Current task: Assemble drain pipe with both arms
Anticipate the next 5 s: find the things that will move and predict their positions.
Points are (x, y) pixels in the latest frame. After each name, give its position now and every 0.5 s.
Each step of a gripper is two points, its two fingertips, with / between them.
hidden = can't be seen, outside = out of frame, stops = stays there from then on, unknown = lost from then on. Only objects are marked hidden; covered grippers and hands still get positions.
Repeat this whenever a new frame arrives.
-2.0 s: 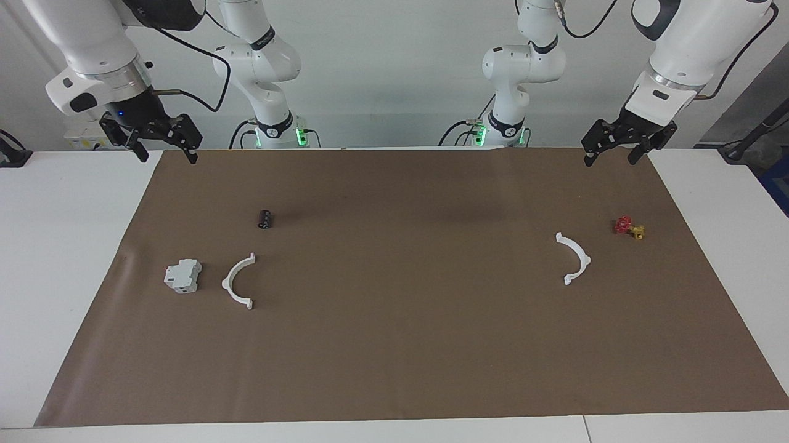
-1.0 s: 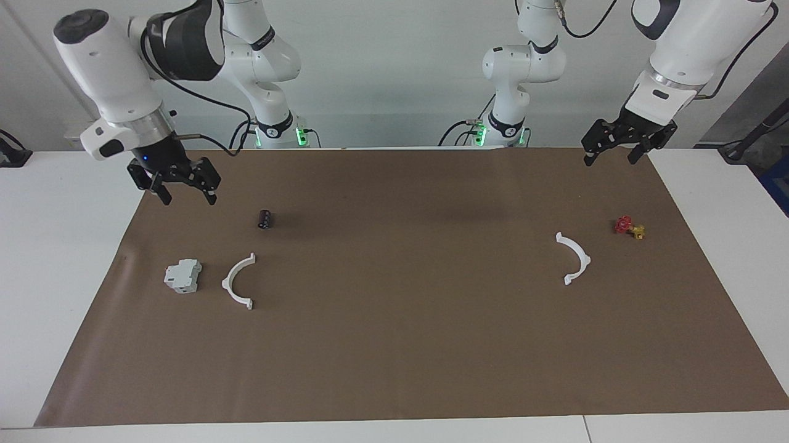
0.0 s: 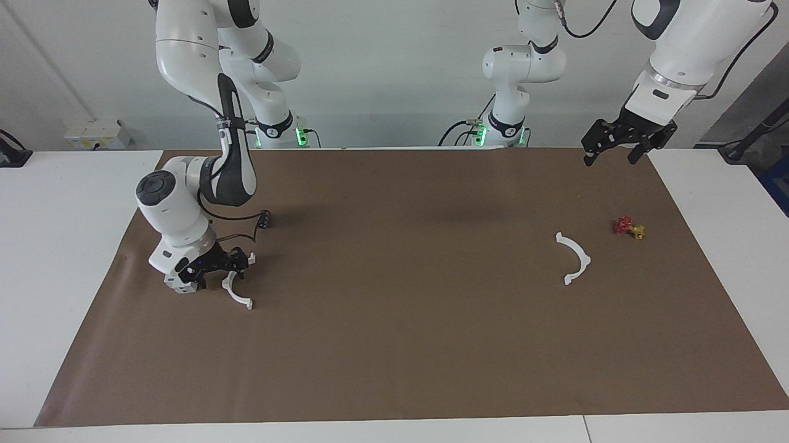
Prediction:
white half-ring pipe clamp: (237, 281) (235, 281) (247, 279) (303, 268) (379, 255) (409, 252) stops
robot's left gripper: (593, 161)/(634, 159) (593, 161)/(634, 159) (593, 161)/(634, 159) (593, 161)/(634, 159) (593, 161)/(634, 159) (593, 161)/(634, 159) (593, 161)/(634, 159) (594, 163)/(635, 161) (602, 195)/(638, 189) (587, 244)/(615, 234) (571, 248)/(597, 238)
robot's right gripper: (205, 286)/(240, 277) (214, 285)/(237, 279) (219, 288)/(227, 286) (292, 273)/(300, 272) (372, 257)/(380, 257) (396, 257)/(403, 256) (398, 253)/(405, 253) (378, 245)/(409, 243) (287, 236)/(326, 238) (198, 225)/(237, 229) (155, 182)/(199, 183)

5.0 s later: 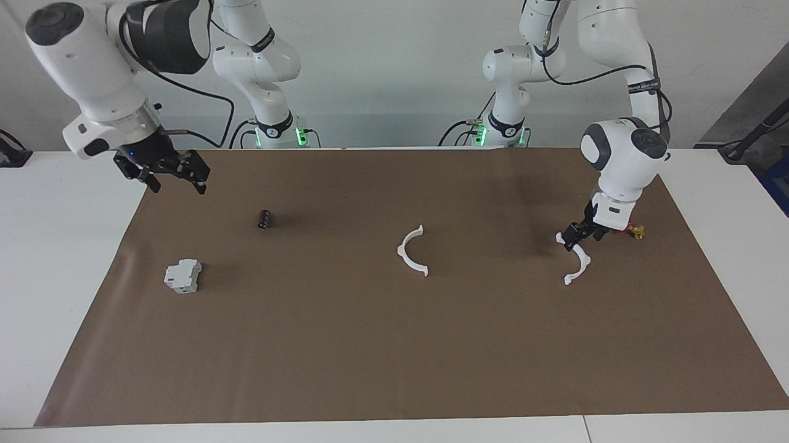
white half-ring pipe clamp: (574, 257) (574, 257) (574, 257) (574, 257) (568, 258) (566, 260) (494, 255) (454, 255) (445, 254) stops
robot's left gripper: (571, 248)/(598, 238) (566, 253)/(593, 245) (567, 255)/(596, 250) (567, 257)/(591, 253) (575, 257)/(580, 257) (551, 257)/(556, 255) (489, 250)/(494, 248) (456, 251)/(461, 248) (447, 249)/(452, 247) stops
robot's right gripper: (158, 189)/(201, 191) (147, 156)/(194, 155) (147, 156)/(195, 154) (155, 161)/(202, 159) stops

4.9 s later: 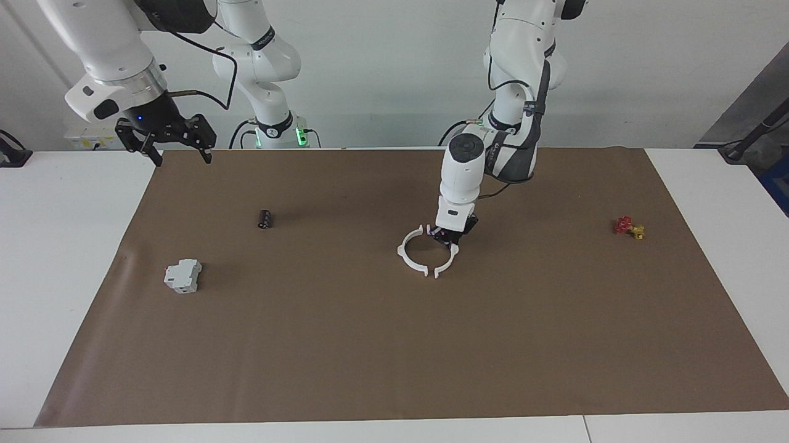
robot's left gripper: (447, 246)/(452, 244) (446, 249)/(451, 247) (446, 249)/(451, 247) (444, 247)/(449, 245) (442, 245)/(447, 243) (442, 245)/(447, 243) (441, 246)/(448, 244) (431, 247)/(458, 237) (431, 247)/(459, 237) (464, 224)/(494, 210) (570, 191)/(606, 179)

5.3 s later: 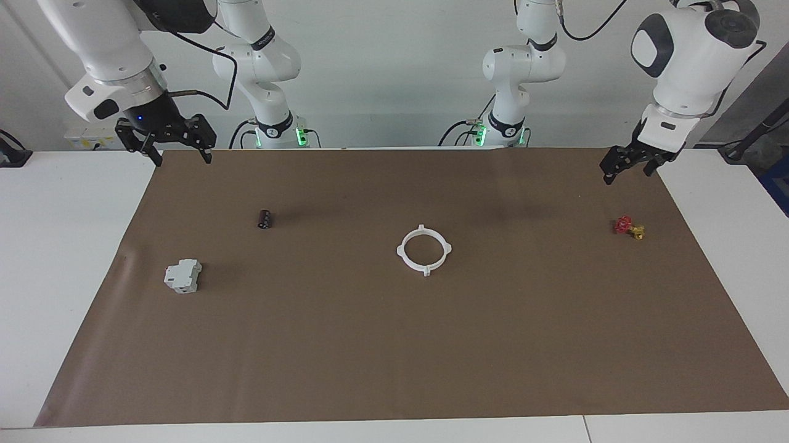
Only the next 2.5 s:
robot's left gripper: (610, 181)/(647, 172) (620, 159)/(659, 151) (612, 165)/(652, 160) (597, 165)/(638, 162) (601, 161)/(643, 158) (601, 160)/(643, 157)

